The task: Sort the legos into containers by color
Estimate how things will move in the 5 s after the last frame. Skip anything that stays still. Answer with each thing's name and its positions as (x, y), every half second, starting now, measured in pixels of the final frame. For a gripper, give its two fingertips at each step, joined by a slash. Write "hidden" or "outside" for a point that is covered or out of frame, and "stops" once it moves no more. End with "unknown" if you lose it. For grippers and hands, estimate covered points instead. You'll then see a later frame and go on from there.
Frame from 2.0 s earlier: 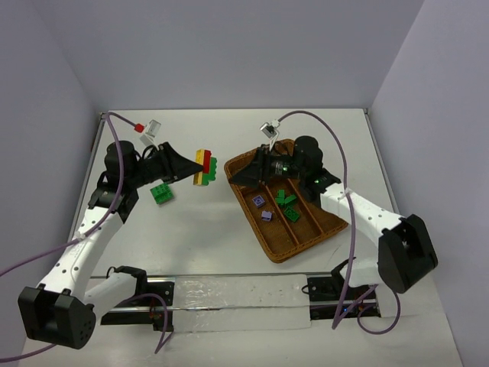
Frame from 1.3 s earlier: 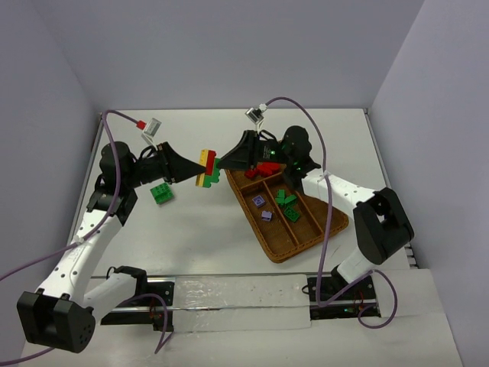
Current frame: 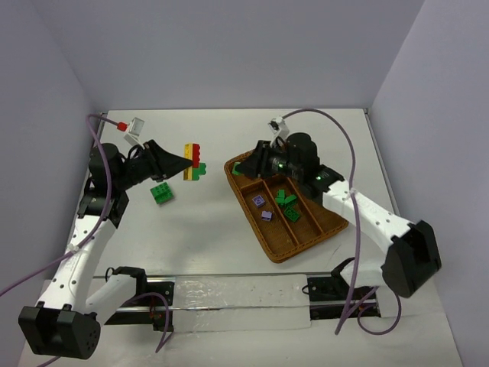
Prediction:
long yellow lego plate: (187, 162) (184, 163) (184, 163) (191, 168) (194, 170) (194, 171) (193, 170) (192, 166) (191, 165) (192, 165) (195, 169)
long red lego brick: (196, 156) (192, 157) (193, 158) (200, 163) (204, 165) (203, 166) (202, 164) (201, 160) (200, 160) (201, 160) (204, 164)
small green lego brick: (237, 168) (287, 200) (299, 231) (301, 236) stops
small green lego brick: (202, 168) (198, 169) (199, 171) (205, 177) (208, 180) (210, 183) (228, 186) (272, 185) (302, 211) (300, 228) (300, 228)
small green lego brick: (196, 174) (192, 174) (192, 176) (197, 182) (199, 184) (199, 185) (198, 184) (198, 179) (198, 178) (198, 178) (200, 182)
robot's left gripper: (188, 161)/(191, 160) (183, 163)/(187, 161) (183, 163)/(188, 161) (194, 167)/(196, 167) (196, 169)/(197, 169) (195, 169)/(196, 169) (194, 168)/(195, 169) (192, 165)/(195, 165) (192, 165)/(195, 164) (192, 165)/(195, 164) (197, 171)/(199, 170)
robot's right gripper: (237, 167)/(243, 167) (288, 199)/(296, 200) (290, 203)/(307, 207) (236, 190)/(245, 184) (210, 181)/(212, 173) (204, 182)/(204, 179) (219, 194)/(220, 192) (270, 186)/(278, 186) (299, 209)/(309, 213) (295, 206)/(309, 211) (239, 176)/(249, 171)

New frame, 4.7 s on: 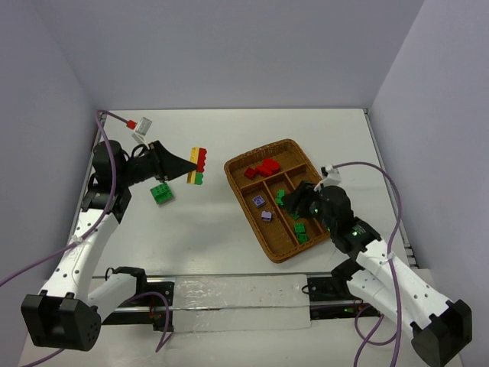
long yellow lego plate: (193, 165) (196, 170) (197, 172) (197, 173) (196, 174) (198, 176) (198, 173) (195, 168) (193, 166) (189, 160) (188, 158)
long red lego brick: (202, 160) (205, 166) (206, 168) (206, 169) (205, 169) (207, 172) (208, 170) (205, 165) (203, 162) (198, 155) (196, 152)
small green lego brick: (199, 178) (201, 184) (201, 186) (202, 187) (201, 187) (201, 190) (199, 187) (196, 182) (196, 180) (194, 172) (193, 171)
robot's left gripper: (193, 165)/(196, 164) (198, 171)/(199, 171) (198, 172)/(200, 172) (198, 173)/(200, 173) (198, 173)/(199, 173) (198, 174)/(200, 175) (197, 172)/(199, 172) (193, 166)/(196, 165) (193, 165)/(196, 165) (188, 158)/(190, 157) (187, 157)/(189, 155)
robot's right gripper: (282, 198)/(296, 200) (228, 170)/(235, 163) (212, 167)/(213, 160) (204, 171)/(205, 166) (202, 170)/(202, 168) (206, 172)/(205, 171) (208, 171)/(209, 170) (215, 167)/(215, 167) (214, 172)/(217, 170) (201, 180)/(203, 177) (193, 175)/(194, 173)

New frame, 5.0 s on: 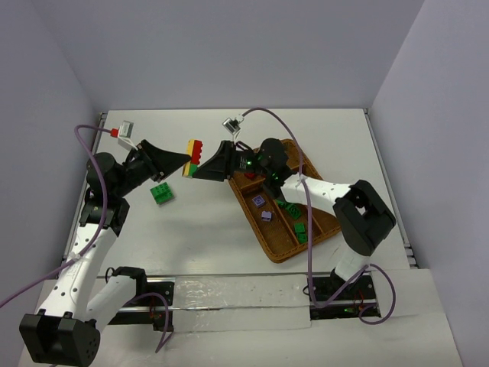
small green lego brick: (193, 171) (193, 171) (192, 170) (192, 170) (192, 171) (192, 171) (192, 172) (196, 174) (202, 178) (215, 182) (272, 195)
robot's right gripper: (192, 174)/(193, 172) (191, 173)/(190, 173) (191, 173)/(190, 173) (191, 174)/(190, 174) (191, 174)/(190, 174) (191, 175)/(190, 175) (191, 175)/(190, 174) (190, 173)/(189, 173) (194, 179)/(194, 179) (213, 180)/(216, 180) (278, 183)/(286, 185)

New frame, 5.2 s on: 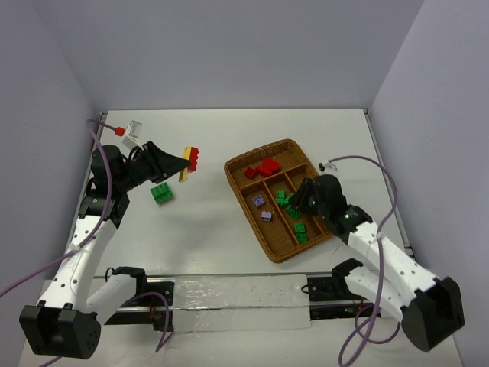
long yellow lego plate: (185, 164) (184, 167) (190, 170) (196, 177) (196, 177) (195, 176) (195, 175) (195, 175) (193, 173) (191, 170) (195, 167)
long red lego brick: (193, 160) (193, 162) (199, 167) (205, 174) (206, 174) (205, 173) (204, 172) (204, 172) (220, 168) (241, 162) (263, 161)
small green lego brick: (291, 200) (296, 219) stops
robot's left gripper: (186, 163)/(189, 161) (185, 165)/(189, 163) (194, 174)/(197, 173) (198, 176)/(200, 176) (198, 176)/(200, 176) (198, 177)/(200, 176) (197, 173)/(199, 173) (197, 173)/(199, 173) (194, 171)/(197, 171) (191, 168)/(194, 168) (198, 168)/(201, 167)
robot's right gripper: (291, 199)/(299, 202) (293, 207)/(308, 211) (260, 178)/(274, 178) (213, 161)/(221, 157) (207, 162)/(209, 159) (206, 163)/(206, 161) (202, 171)/(202, 169) (202, 171)/(202, 170) (207, 172)/(209, 172) (229, 164)/(234, 165) (265, 155)/(272, 157)

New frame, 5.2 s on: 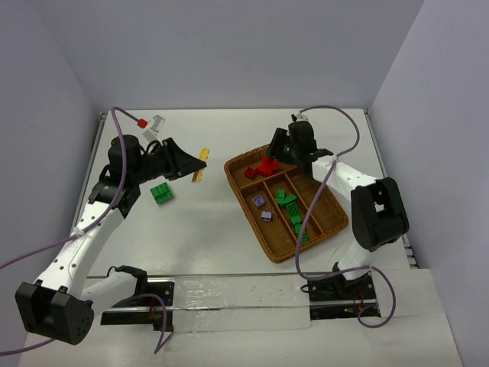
long yellow lego plate: (201, 165) (229, 169) (278, 176) (308, 182) (317, 191) stops
robot's left gripper: (201, 164)/(205, 163) (226, 168)/(231, 167) (279, 176)/(285, 173) (308, 183)/(313, 179) (312, 190)/(326, 179) (304, 186)/(321, 177) (181, 172)/(201, 158) (139, 188)/(161, 176) (153, 186)/(173, 172) (167, 202)/(185, 187) (152, 199)/(169, 186)
robot's right gripper: (265, 152)/(278, 156) (282, 142)/(303, 148) (320, 129)/(344, 139) (329, 139)/(353, 149) (330, 141)/(354, 151) (330, 144)/(354, 154) (326, 145)/(350, 154) (316, 146)/(338, 154) (312, 149)/(334, 156) (307, 150)/(327, 157) (304, 151)/(323, 158)

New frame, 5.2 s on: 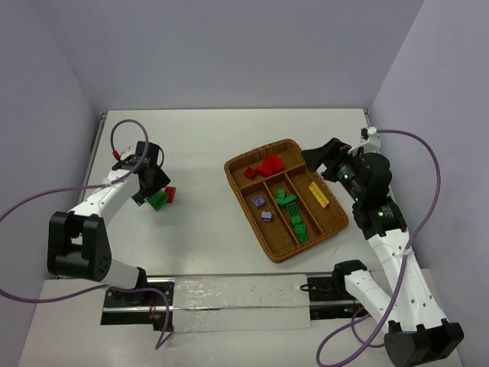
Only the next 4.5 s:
large green and red lego stack: (160, 197) (165, 198) (179, 201) (180, 201) (180, 201) (177, 200) (172, 195) (170, 193) (170, 193) (174, 192)
robot's left gripper: (145, 200)/(162, 187) (151, 191)/(170, 176) (174, 192)/(194, 180) (163, 185)/(186, 178) (164, 199)/(186, 196) (165, 208)/(186, 206) (160, 194)/(180, 188) (161, 193)/(176, 187) (162, 195)/(176, 190) (167, 194)/(177, 191)

